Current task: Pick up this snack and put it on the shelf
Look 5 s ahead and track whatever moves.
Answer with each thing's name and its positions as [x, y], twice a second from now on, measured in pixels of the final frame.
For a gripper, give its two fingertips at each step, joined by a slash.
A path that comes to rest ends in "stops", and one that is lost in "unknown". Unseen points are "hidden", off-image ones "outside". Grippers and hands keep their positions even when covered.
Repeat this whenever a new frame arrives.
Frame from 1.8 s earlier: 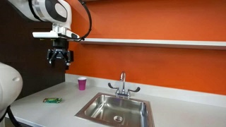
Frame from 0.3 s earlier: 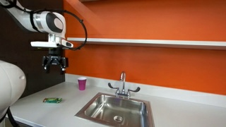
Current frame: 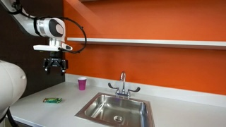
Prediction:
gripper: [62, 76]/[49, 75] [65, 79]/[52, 78] [66, 84]/[54, 83] [64, 88]/[52, 87] [61, 91]/[49, 90] [60, 93]/[48, 92] [58, 94]/[46, 93] stops

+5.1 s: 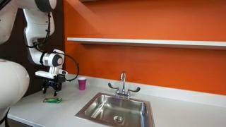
gripper: [56, 96]/[45, 94] [52, 96]/[45, 93] [51, 98]/[47, 93] [48, 101]/[47, 96] [45, 103]/[46, 97] [46, 103]/[49, 97] [49, 103]/[51, 97] [50, 102]/[52, 97] [51, 102]/[53, 97] [53, 103]/[55, 97] [54, 103]/[56, 97]

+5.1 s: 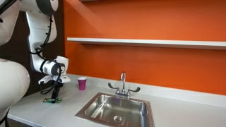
green snack bar: [53, 101] [53, 100] [53, 100] [52, 99] [51, 95] [50, 93] [49, 91] [49, 90] [50, 90] [52, 87] [53, 83]
gripper: [54, 103]/[56, 97] [54, 103]/[55, 100] [54, 102]/[55, 100] [54, 101]/[55, 98] [53, 97]/[54, 94] [54, 93]/[53, 90] [53, 92]/[51, 90] [53, 91]/[50, 90] [56, 91]/[52, 90] [57, 88]/[53, 88] [58, 83]/[54, 83]

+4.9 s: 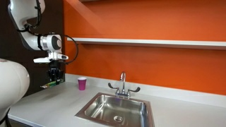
green snack bar: [53, 84] [54, 79] [55, 75] [56, 70] [60, 65] [63, 57] [66, 49] [69, 43] [72, 37] [78, 33] [84, 34]
gripper: [58, 85]/[54, 84] [58, 78]/[53, 79] [60, 74]/[55, 74] [62, 71]/[58, 71] [66, 65]/[62, 66] [69, 57]/[64, 57] [71, 49]/[67, 50] [73, 42]/[69, 43] [76, 36]/[72, 37] [83, 33]/[79, 34] [89, 33]/[84, 35]

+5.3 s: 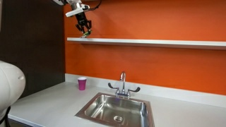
gripper: [90, 34]/[86, 35] [91, 33]/[87, 34] [91, 33]/[87, 34] [94, 36]/[90, 37] [95, 36]/[90, 38] [97, 35]/[88, 37] [96, 35]/[88, 38] [95, 36]/[87, 38] [87, 31]/[79, 33] [80, 31]/[72, 33] [74, 39]/[66, 42]

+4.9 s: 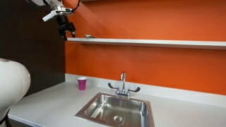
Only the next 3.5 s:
gripper: [75, 38]/[67, 40] [68, 53]/[59, 55] [69, 71]/[58, 73] [78, 82]/[67, 83] [87, 89]/[76, 88] [93, 93]/[81, 91] stops

